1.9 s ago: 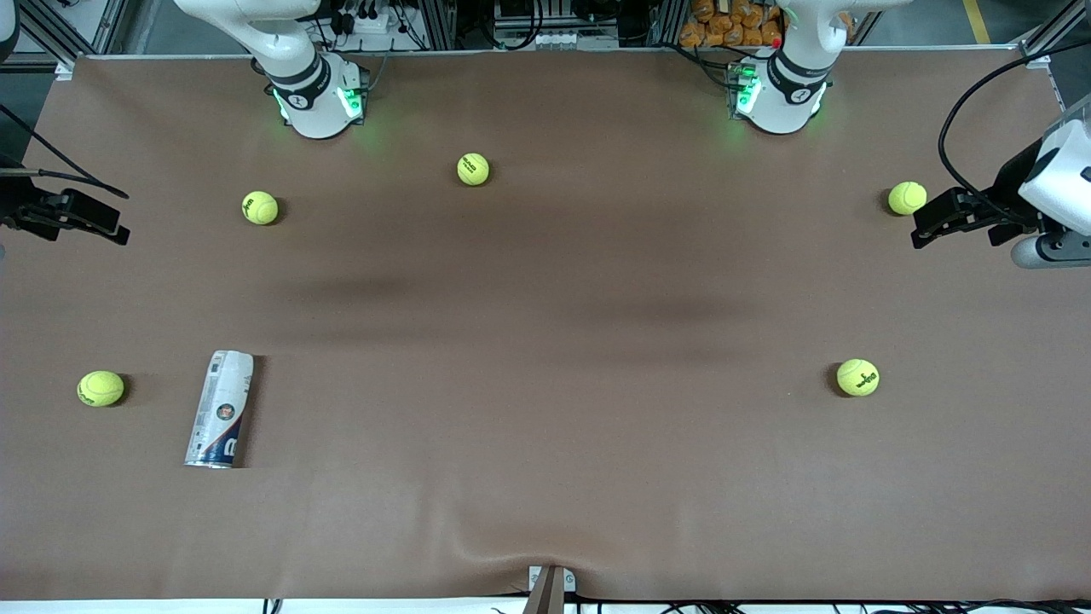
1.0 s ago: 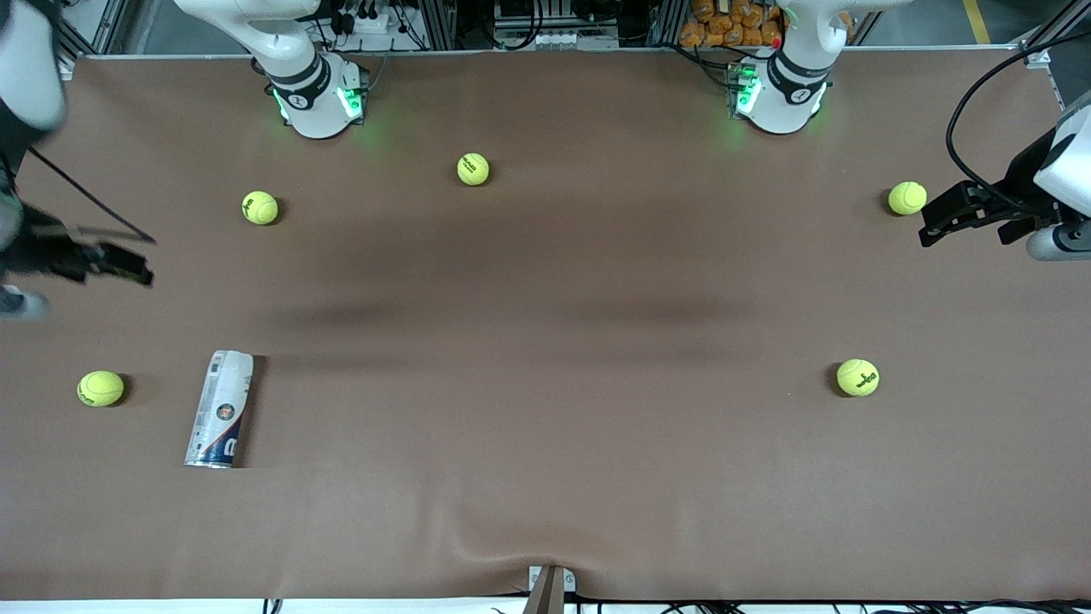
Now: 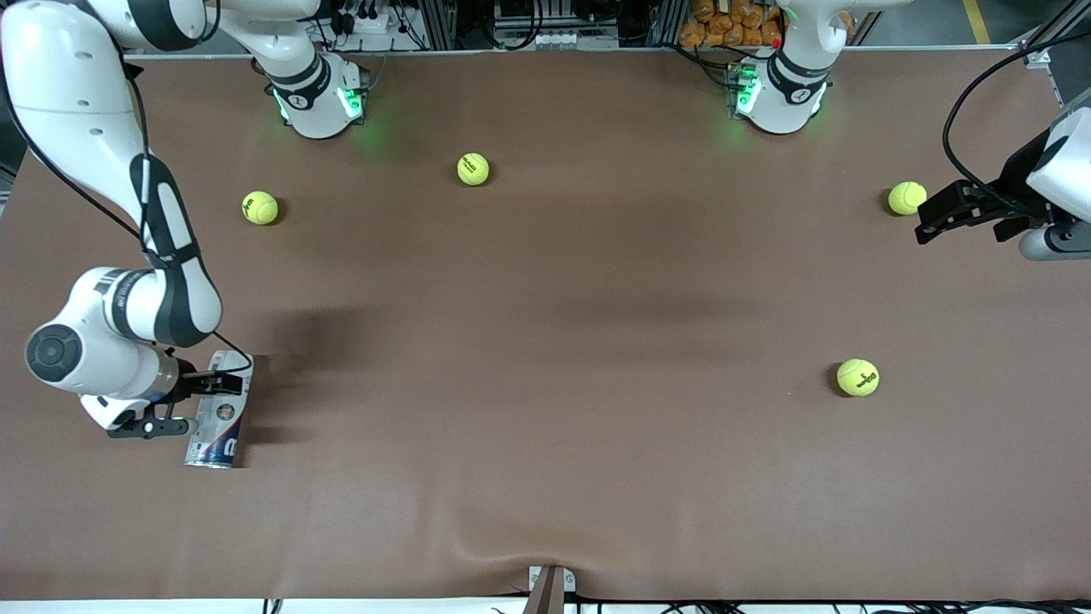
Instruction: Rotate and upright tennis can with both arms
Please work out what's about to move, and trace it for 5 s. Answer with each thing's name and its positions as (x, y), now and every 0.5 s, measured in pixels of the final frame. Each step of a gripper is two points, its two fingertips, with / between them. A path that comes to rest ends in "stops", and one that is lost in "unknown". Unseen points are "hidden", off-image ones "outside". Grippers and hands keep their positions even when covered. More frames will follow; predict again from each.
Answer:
white and blue tennis can: (220, 409) (225, 420) (229, 430) (240, 438) (347, 410) (454, 382) (499, 377) stops
robot's right gripper: (188, 392)/(235, 390) (210, 400)/(246, 398) (180, 421)/(216, 412) (226, 433)/(259, 408) (427, 409)/(441, 374) (489, 395)/(488, 363) (494, 398)/(490, 357) (500, 387)/(496, 345) (478, 383)/(485, 338) (381, 422)/(410, 376) (304, 435)/(349, 395)

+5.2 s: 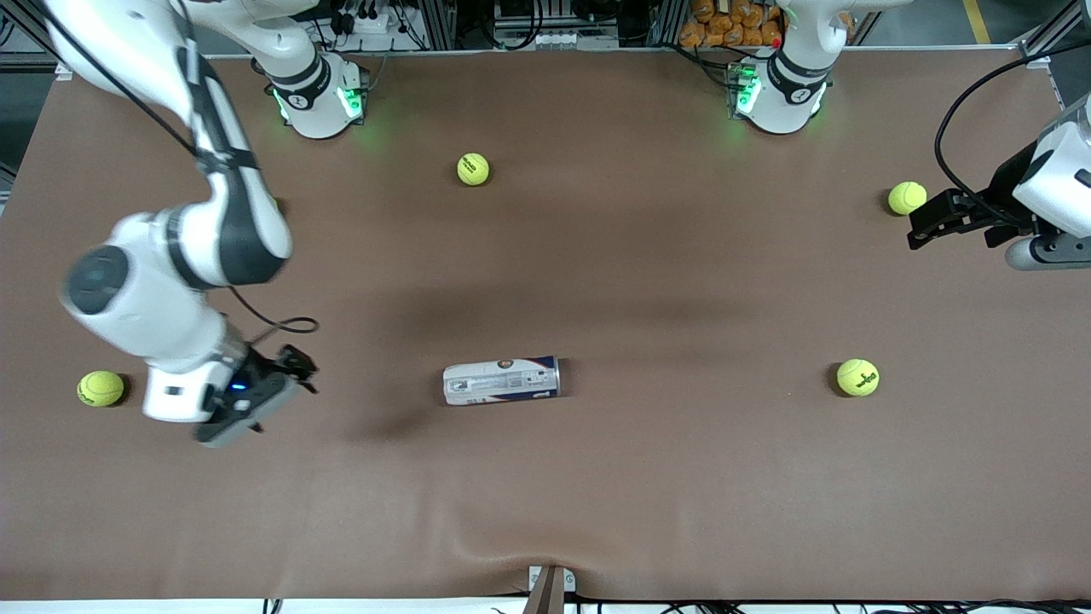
white and blue tennis can: (501, 379) (501, 379) (501, 379) (501, 379) (501, 379) (501, 379) (501, 379) (501, 379) (500, 380) (502, 375) (514, 356)
robot's left gripper: (913, 244)/(984, 241) (913, 244)/(984, 241) (914, 244)/(986, 241) (853, 271)/(915, 273) (754, 355)/(801, 360) (633, 390)/(660, 382) (570, 382)/(587, 370) (551, 390)/(564, 378) (534, 387)/(540, 380) (536, 392)/(537, 392) (528, 361)/(529, 361)
robot's right gripper: (259, 426)/(309, 390) (159, 363)/(218, 336) (92, 264)/(155, 253) (58, 216)/(125, 219) (45, 214)/(113, 217) (37, 213)/(105, 218) (25, 211)/(93, 218) (25, 211)/(93, 218) (26, 211)/(94, 218) (30, 213)/(98, 219) (34, 215)/(102, 221)

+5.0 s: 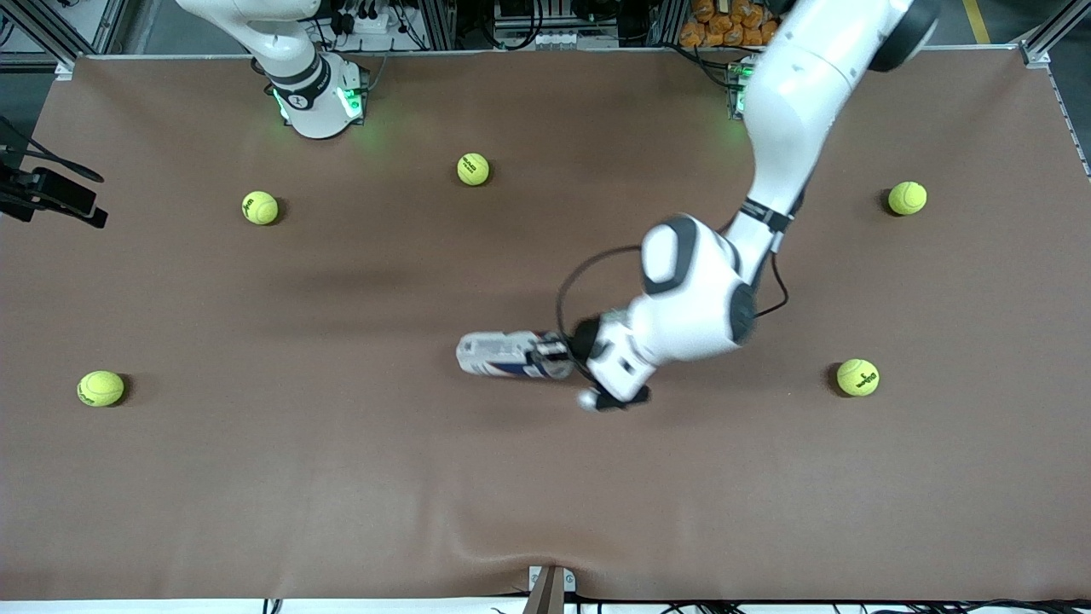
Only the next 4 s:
white and blue tennis can: (515, 355) (504, 311) (535, 305) (545, 312) (554, 315) stops
robot's left gripper: (524, 357)/(526, 357) (492, 295)/(494, 296) (510, 287)/(512, 288) (516, 291)/(520, 292) (495, 284)/(533, 296) (566, 275)/(633, 283) (787, 282)/(864, 278) (887, 260)/(963, 256) (887, 215)/(957, 211)

